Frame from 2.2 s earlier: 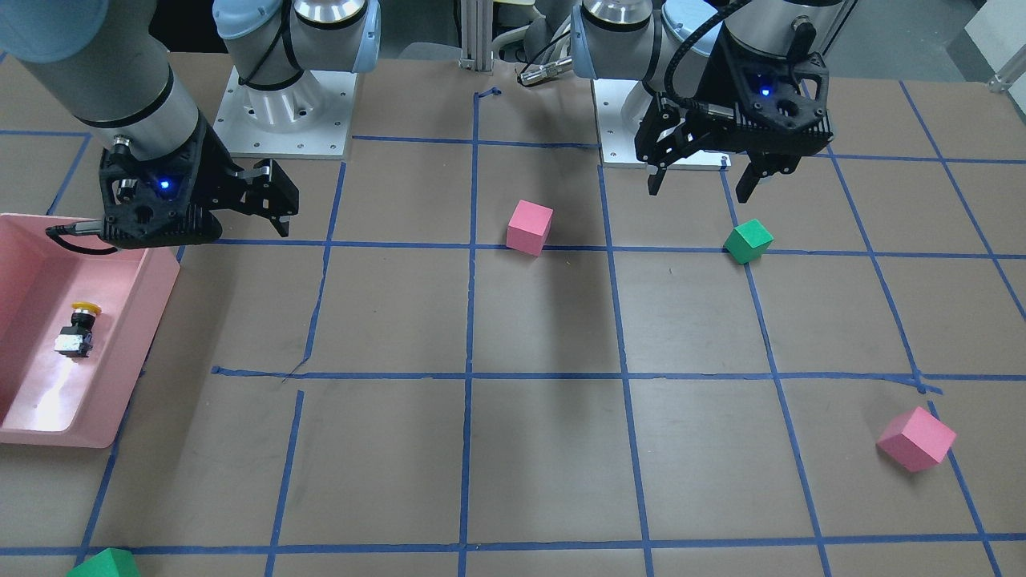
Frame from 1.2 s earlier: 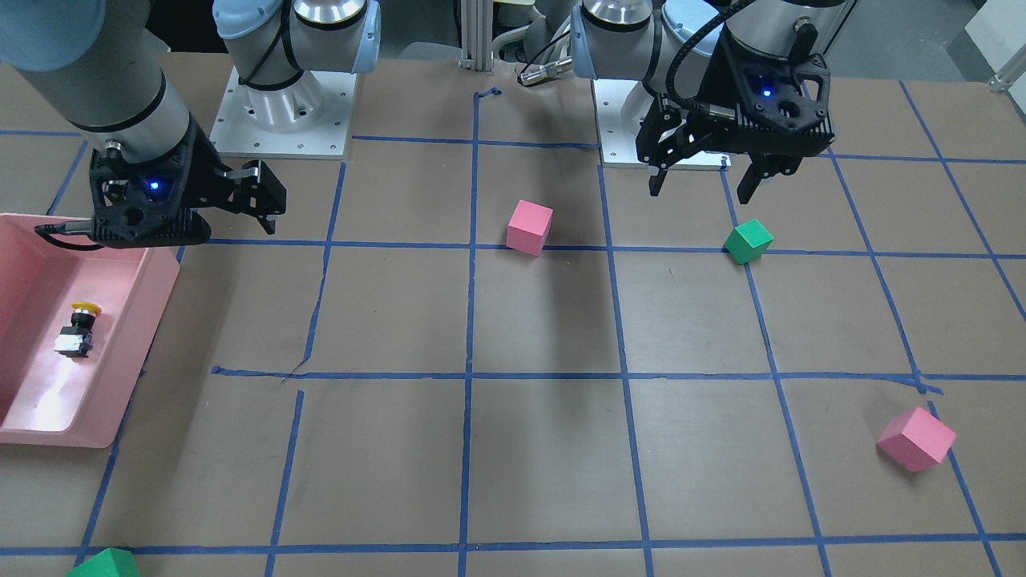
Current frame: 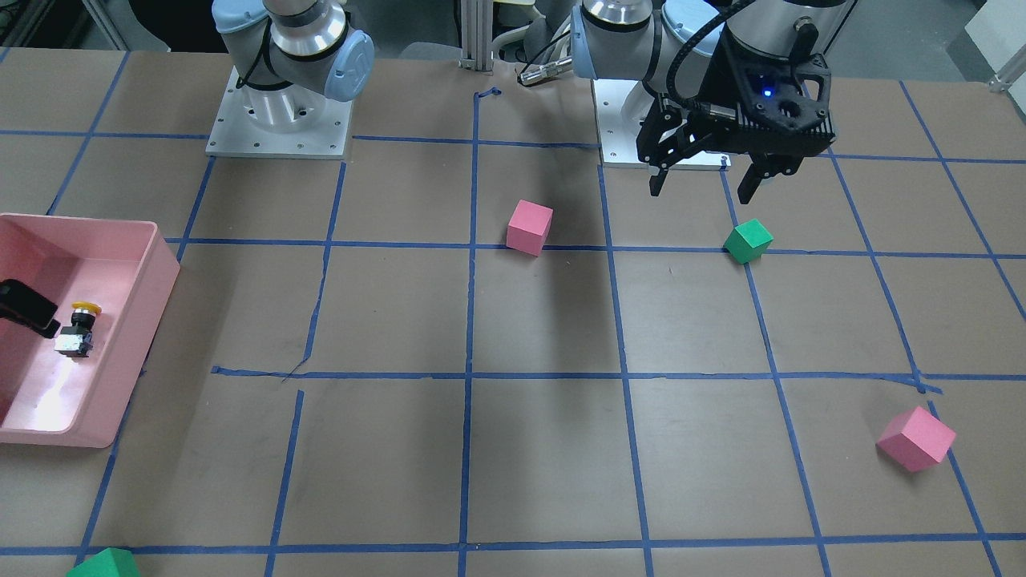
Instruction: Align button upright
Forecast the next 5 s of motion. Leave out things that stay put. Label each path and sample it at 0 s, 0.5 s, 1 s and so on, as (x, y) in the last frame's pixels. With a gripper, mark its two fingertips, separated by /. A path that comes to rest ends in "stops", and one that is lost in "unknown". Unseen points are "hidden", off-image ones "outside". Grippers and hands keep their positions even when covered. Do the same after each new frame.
yellow-capped black push button: (77, 329) (77, 329) (77, 329) (77, 329) (69, 329) (50, 331) (81, 348) (165, 382) (250, 415) hidden hidden
robot's right gripper: (54, 331)/outside (60, 350)/outside (86, 343)/(24, 331) (94, 343)/(36, 331) (107, 337)/(66, 329) (83, 333)/(59, 328) (28, 327)/(1, 322) (69, 358)/(40, 356) (265, 405)/(237, 403) (400, 438)/(374, 435) (464, 435)/(440, 432)

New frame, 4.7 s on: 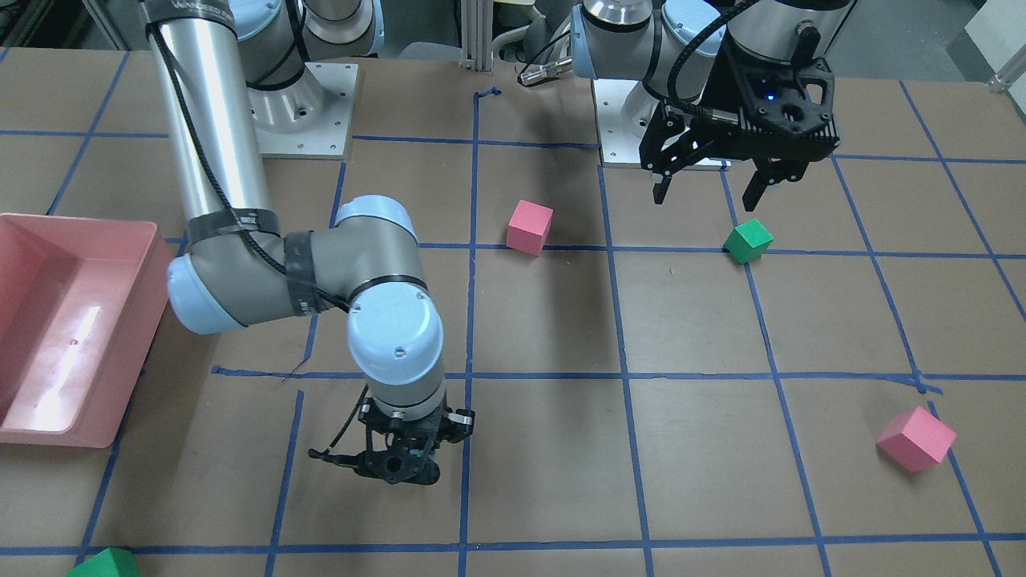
robot's left gripper: (743, 205)/(661, 199) (747, 230)/(663, 224) (732, 246)/(651, 241) (711, 254)/(634, 249) (649, 293)/(578, 287) (598, 344)/(535, 332) (556, 388)/(499, 370) (529, 412)/(476, 388) (517, 422)/(469, 398) (503, 427)/(472, 411) (498, 428)/(474, 416)
robot's right gripper: (431, 440)/(406, 436) (479, 433)/(455, 430) (498, 426)/(472, 423) (509, 420)/(447, 416) (414, 415)/(345, 411) (285, 347)/(211, 338) (234, 307)/(157, 292) (237, 293)/(159, 279) (263, 284)/(185, 273) stops

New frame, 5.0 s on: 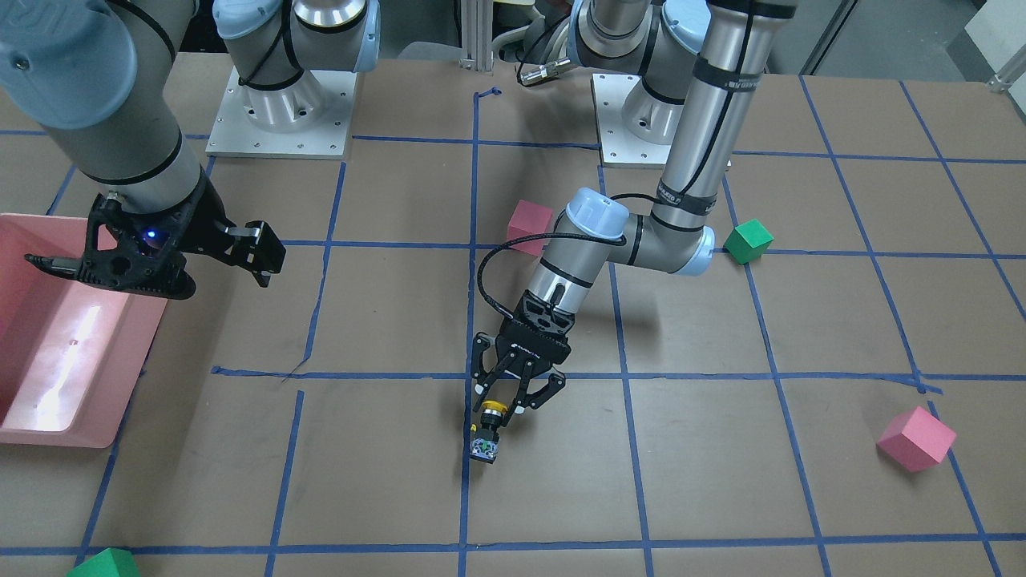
yellow-capped black push button: (487, 431) (486, 418) (478, 398) (469, 377) (462, 359) (465, 362) stops
robot's left gripper: (498, 428)/(474, 416) (494, 414)/(468, 404) (496, 370)/(469, 367) (488, 331)/(463, 336) (468, 344)/(444, 350) (474, 352)/(450, 360) (477, 351)/(441, 366) (514, 351)/(461, 377) (578, 327)/(515, 340) (652, 286)/(577, 282) (672, 235)/(596, 229)
robot's right gripper: (264, 280)/(187, 270) (264, 279)/(186, 268) (264, 279)/(186, 268) (265, 278)/(187, 267) (265, 274)/(187, 265) (265, 264)/(184, 262) (271, 261)/(190, 261) stops

